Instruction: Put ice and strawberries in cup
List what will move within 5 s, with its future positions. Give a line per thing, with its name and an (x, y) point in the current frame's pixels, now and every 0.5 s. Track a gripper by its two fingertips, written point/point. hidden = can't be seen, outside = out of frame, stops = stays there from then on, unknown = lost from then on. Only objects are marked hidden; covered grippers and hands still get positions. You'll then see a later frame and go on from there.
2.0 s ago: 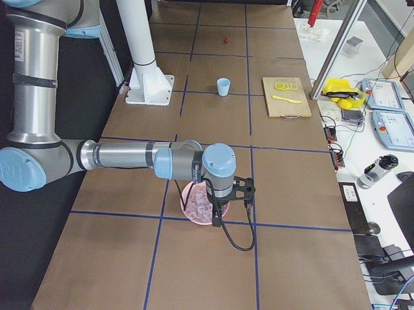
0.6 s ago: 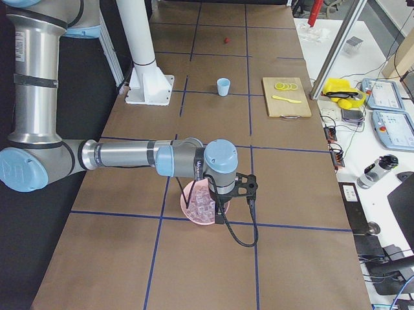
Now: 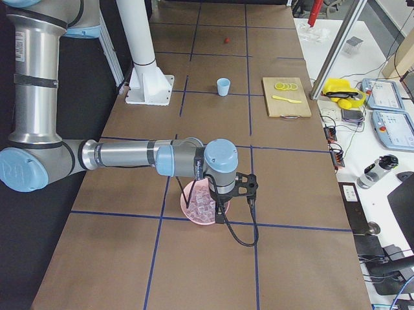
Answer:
black two-finger gripper: (219, 223)/(219, 208) (220, 223)/(220, 208) (220, 223)/(220, 207) (220, 219)/(220, 204) (221, 210)/(220, 198) (221, 202)/(220, 191) (218, 208)/(216, 198) (215, 214)/(212, 205) stops

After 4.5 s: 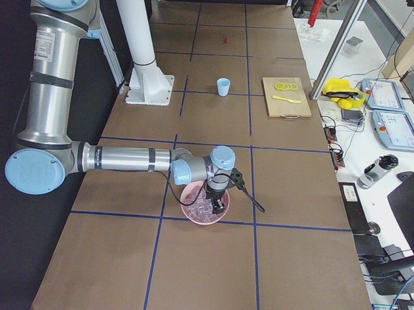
clear ice cube: (214, 211) (214, 211) (214, 210) (223, 191) (234, 162) (244, 121) (240, 105) (236, 89) (232, 79) (230, 79) hidden
black two-finger gripper: (218, 214)/(212, 207) (218, 212)/(212, 208) (217, 210)/(212, 208) (227, 191)/(221, 189) (237, 162)/(231, 162) (247, 119)/(242, 121) (242, 104)/(238, 105) (237, 88)/(234, 88) (233, 79)/(231, 78) (230, 79)/(229, 78) (227, 80)/(226, 78)

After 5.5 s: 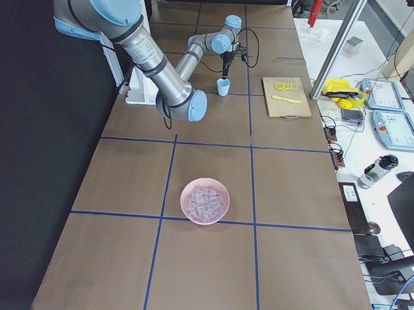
black two-finger gripper: (224, 80)/(224, 78) (229, 86)/(229, 83) (233, 103)/(233, 99) (230, 133)/(228, 128) (225, 160)/(221, 154) (220, 186)/(213, 179) (216, 199)/(209, 192) (213, 204)/(206, 197) (211, 208)/(204, 201) (209, 210)/(203, 203) (207, 212)/(201, 205)

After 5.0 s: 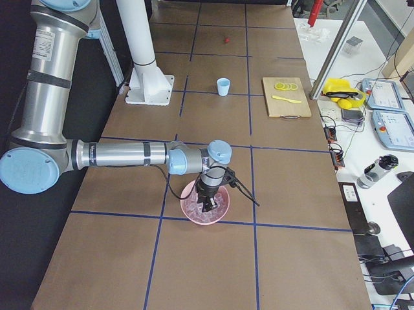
clear ice cube: (202, 210) (202, 211) (203, 211) (216, 182) (230, 153) (241, 125) (236, 100) (231, 86) (224, 82) hidden hidden
black two-finger gripper: (207, 212)/(201, 205) (206, 213)/(201, 207) (206, 213)/(201, 209) (220, 183)/(215, 181) (233, 153)/(228, 153) (244, 124)/(238, 126) (238, 100)/(235, 101) (232, 86)/(230, 85) (225, 82)/(223, 81) stops

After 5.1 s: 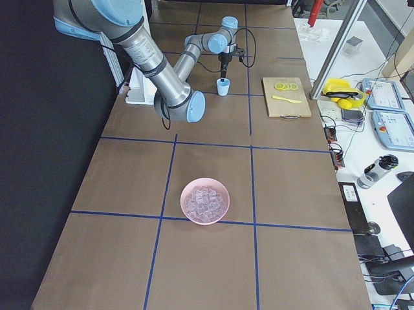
black two-finger gripper: (223, 81)/(222, 79) (228, 95)/(228, 91) (233, 108)/(234, 104) (226, 146)/(225, 140) (218, 174)/(215, 168) (213, 191)/(210, 184) (209, 198)/(206, 191) (207, 201)/(204, 193) (204, 203)/(202, 195) stops

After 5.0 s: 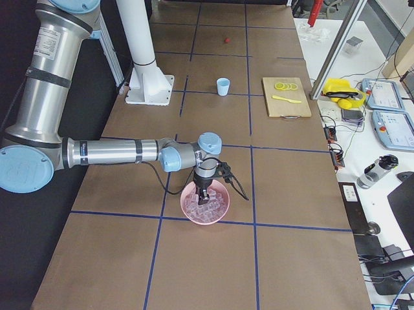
clear ice cube: (201, 201) (201, 201) (201, 201) (201, 201) (201, 199) (203, 184) (206, 167) (225, 130) (230, 108) (227, 95) (223, 82)
black two-finger gripper: (202, 204)/(201, 197) (202, 203)/(201, 198) (202, 204)/(200, 198) (202, 204)/(200, 199) (203, 201)/(200, 197) (205, 186)/(203, 181) (208, 169)/(206, 165) (227, 132)/(224, 129) (232, 110)/(229, 107) (228, 96)/(226, 94) (223, 82)/(223, 80)

